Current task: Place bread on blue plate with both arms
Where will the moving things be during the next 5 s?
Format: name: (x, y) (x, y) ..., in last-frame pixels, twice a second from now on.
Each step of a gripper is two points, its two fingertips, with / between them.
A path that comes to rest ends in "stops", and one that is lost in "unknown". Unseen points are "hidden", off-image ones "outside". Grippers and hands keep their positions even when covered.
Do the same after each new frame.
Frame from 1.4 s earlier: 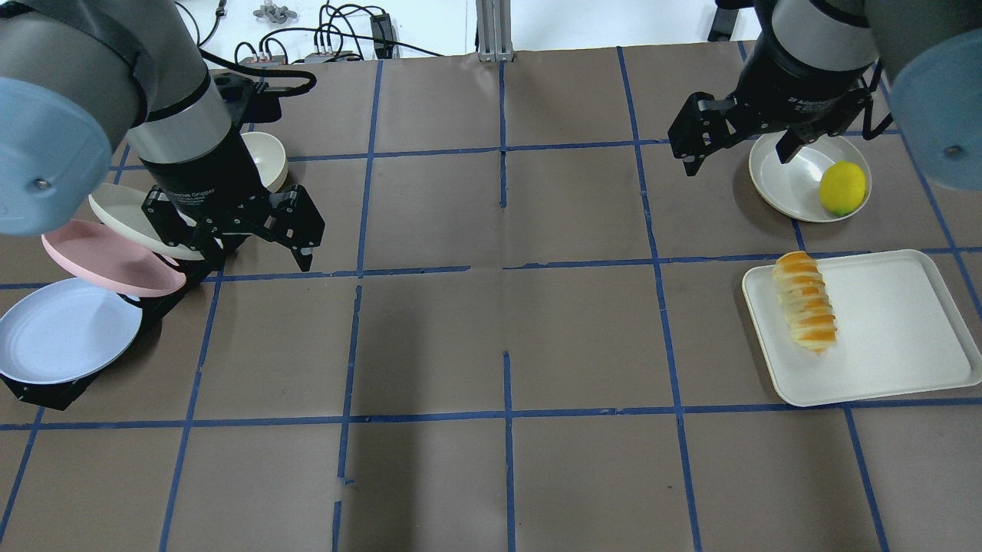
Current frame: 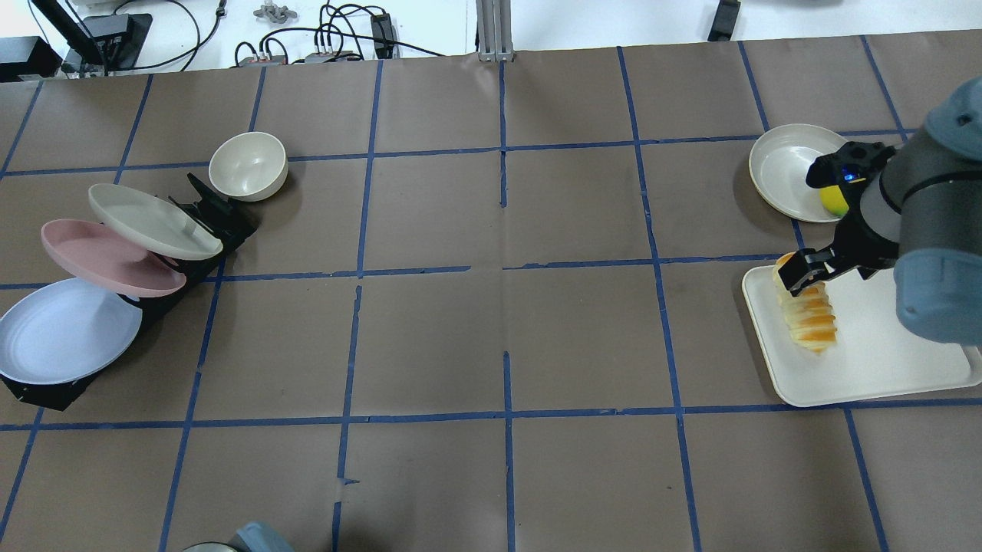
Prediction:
blue plate: (68, 330) (68, 330) (68, 330) (68, 330) (67, 330) (55, 332) (30, 338) (91, 327) (292, 290) (453, 266) (496, 264)
golden bread roll: (806, 301) (806, 301) (806, 301) (806, 301) (806, 301) (808, 298) (811, 293) (818, 285) (830, 270) (819, 241) (767, 212)
robot's left gripper: outside outside outside/(24, 305) (23, 293)/(46, 309) (39, 303)/(45, 306) (12, 293)/(13, 294) outside (5, 297)/(7, 297) (232, 270)/(234, 270) (397, 263)/(399, 263) (430, 258)/(441, 255)
robot's right gripper: (794, 287)/(859, 272) (794, 295)/(854, 283) (789, 291)/(846, 281) (781, 295)/(834, 286) (779, 300)/(820, 293) (784, 299)/(814, 294) (798, 293)/(810, 291) (807, 282)/(819, 280) (821, 268)/(834, 266) (811, 234)/(825, 231) (756, 199)/(772, 197)

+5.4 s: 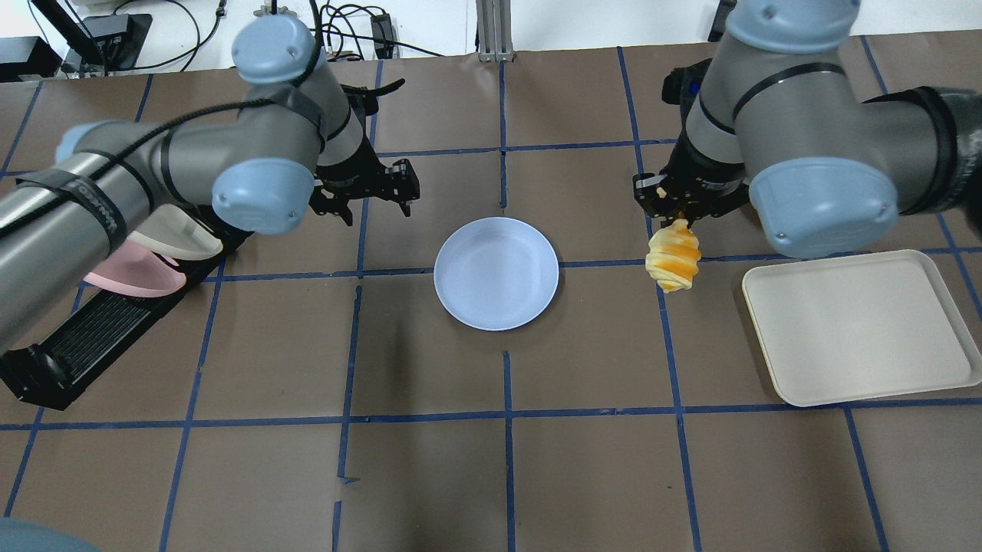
golden bread roll: (674, 250) (589, 277) (556, 259) (533, 250) (513, 266) (498, 278) (515, 272) (525, 268) stops
robot's left gripper: (355, 220)/(405, 212) (241, 186)/(309, 178) (106, 210)/(184, 190) (138, 209)/(217, 193) (192, 230)/(269, 217) (200, 236)/(277, 225) (196, 221)/(272, 219) (189, 206)/(266, 204) stops
robot's right gripper: (666, 224)/(682, 225) (577, 254)/(592, 253) (539, 230)/(553, 229) (526, 226)/(539, 226) (503, 250)/(516, 250) (492, 259)/(506, 259) (479, 263)/(520, 262) (472, 255)/(528, 253) (479, 242)/(536, 240) (527, 191)/(588, 191) (571, 145)/(636, 149)

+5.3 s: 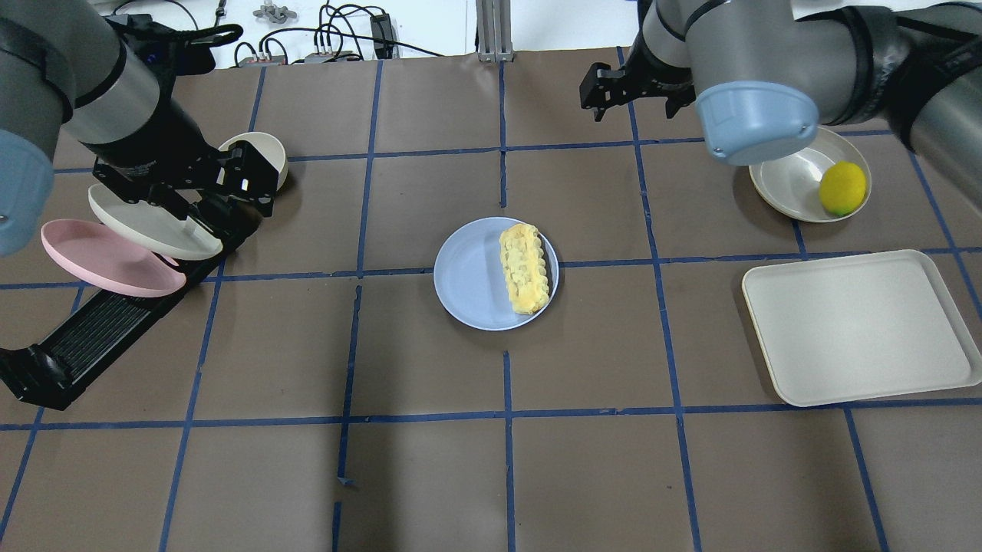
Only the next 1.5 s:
robot's right gripper: (600, 114)/(666, 112) (643, 142)/(719, 138) (674, 174)/(759, 167) (679, 167)/(766, 159)

